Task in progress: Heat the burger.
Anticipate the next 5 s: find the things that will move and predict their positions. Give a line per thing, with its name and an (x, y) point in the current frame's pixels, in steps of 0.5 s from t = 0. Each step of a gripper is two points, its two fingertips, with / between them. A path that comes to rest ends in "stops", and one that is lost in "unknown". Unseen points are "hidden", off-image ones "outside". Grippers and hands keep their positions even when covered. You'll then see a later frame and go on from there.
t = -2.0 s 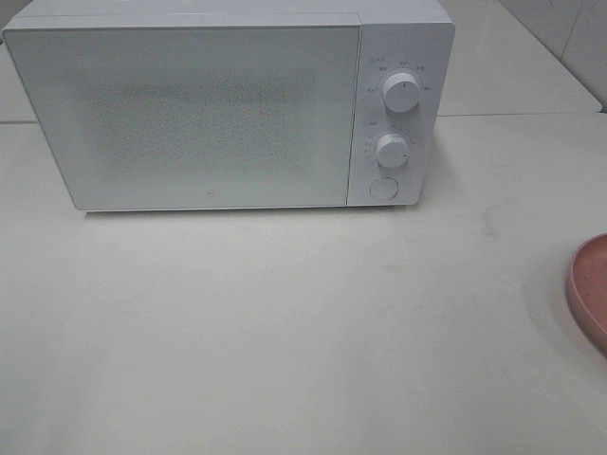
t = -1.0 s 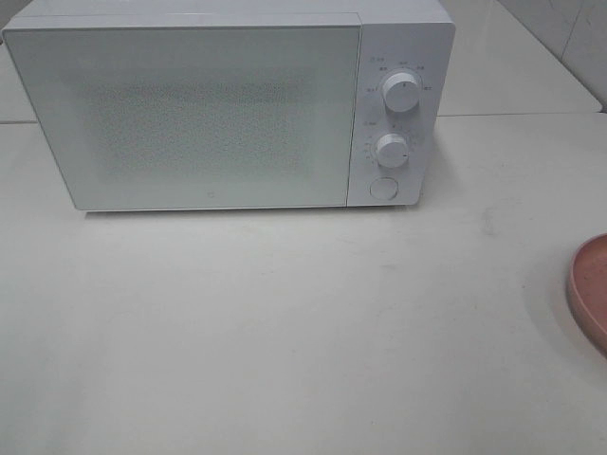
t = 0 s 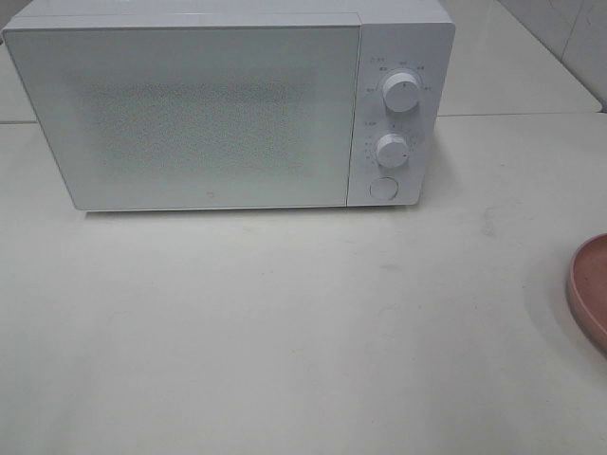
black robot gripper: outside outside outside (486, 148)/(493, 148) (432, 172)/(439, 172) (395, 195)/(401, 195) (396, 193)/(402, 193) (413, 183)/(416, 187) (423, 191)/(424, 197) (409, 217)/(410, 223) (394, 210)/(395, 216)

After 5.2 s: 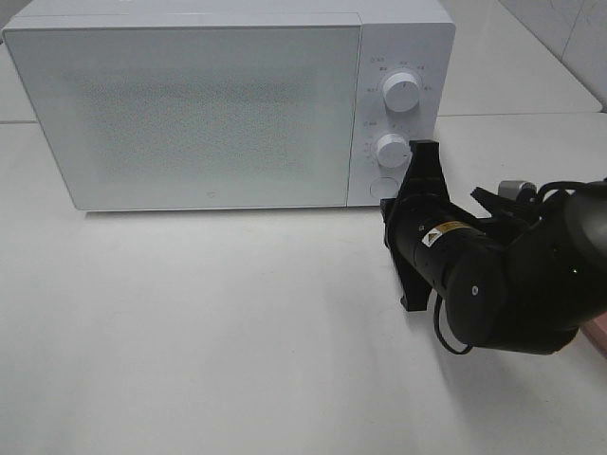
white microwave door: (196, 118) (196, 118) (196, 118) (196, 118) (191, 134) (176, 155) (121, 194) (112, 200) stops
black robot gripper: (388, 203)/(389, 209) (378, 191)/(379, 197) (384, 186)/(385, 191) (381, 188)/(382, 193) (381, 187)/(382, 192) (380, 186)/(381, 191) (380, 186)/(381, 191) (382, 182)/(383, 188) (373, 196)/(375, 201) (361, 214)/(365, 219) (401, 255)/(406, 258)

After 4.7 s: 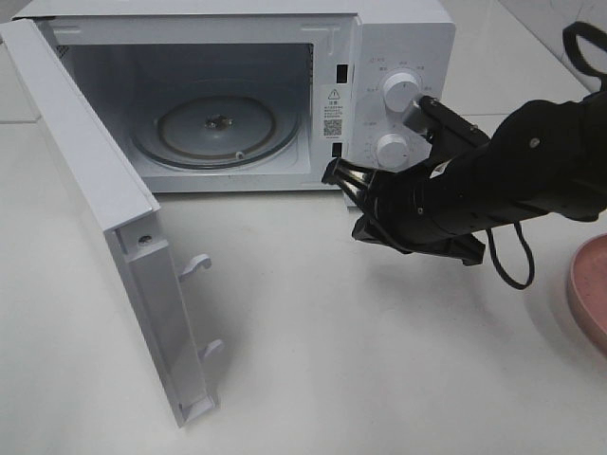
black robot gripper: (357, 222)/(360, 226) (431, 278)/(437, 280) (525, 287)/(565, 282) (563, 308)/(604, 291) (557, 333)/(605, 308) (555, 346)/(598, 322) (570, 339)/(588, 322) (586, 329)/(598, 314) (602, 318)/(605, 307) (605, 324)/(605, 313) (591, 317)/(594, 304)

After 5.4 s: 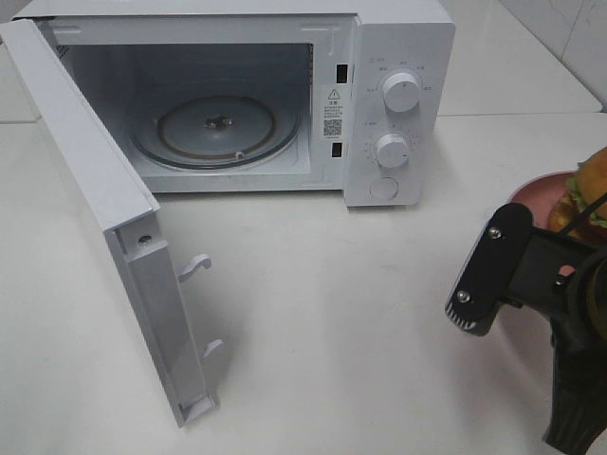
pink plate: (590, 242) (530, 244) (470, 247) (410, 249) (391, 235) (378, 229) (356, 216) (320, 209) (284, 194) (252, 180) (227, 165)
burger: (605, 201) (531, 199) (457, 197) (383, 195) (362, 190) (346, 191) (328, 178) (294, 174) (263, 160) (234, 148) (211, 134)
black robot gripper: (579, 311)/(583, 297) (537, 313)/(541, 298) (495, 315)/(499, 299) (453, 318)/(457, 300) (450, 295)/(454, 278) (452, 276)/(457, 260) (435, 253)/(440, 237) (394, 237)/(399, 222) (349, 218)/(355, 203) (307, 201)/(313, 187) (276, 183)/(281, 169)

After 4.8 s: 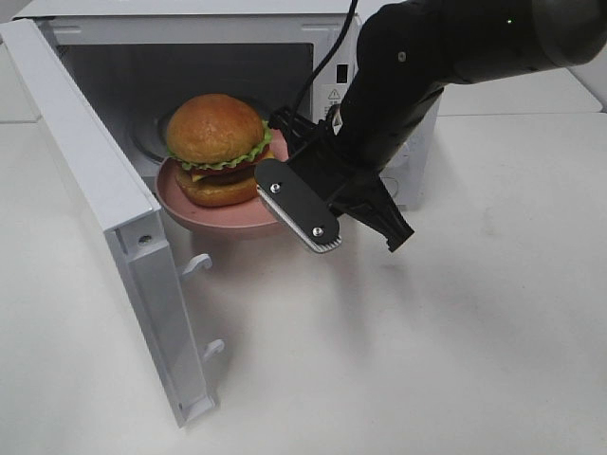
pink plate: (237, 177) (212, 147) (219, 134) (220, 123) stops
burger: (218, 149) (200, 112) (208, 99) (208, 87) (206, 88) stops
black robot gripper: (287, 195)/(293, 181) (258, 165)/(264, 152) (259, 154)/(265, 141) (256, 143)/(261, 131) (258, 151)/(259, 121) (261, 159)/(257, 111) (270, 169)/(263, 104) (310, 187)/(305, 119) (378, 224)/(383, 167) (446, 261)/(462, 216) (537, 308)/(552, 261)

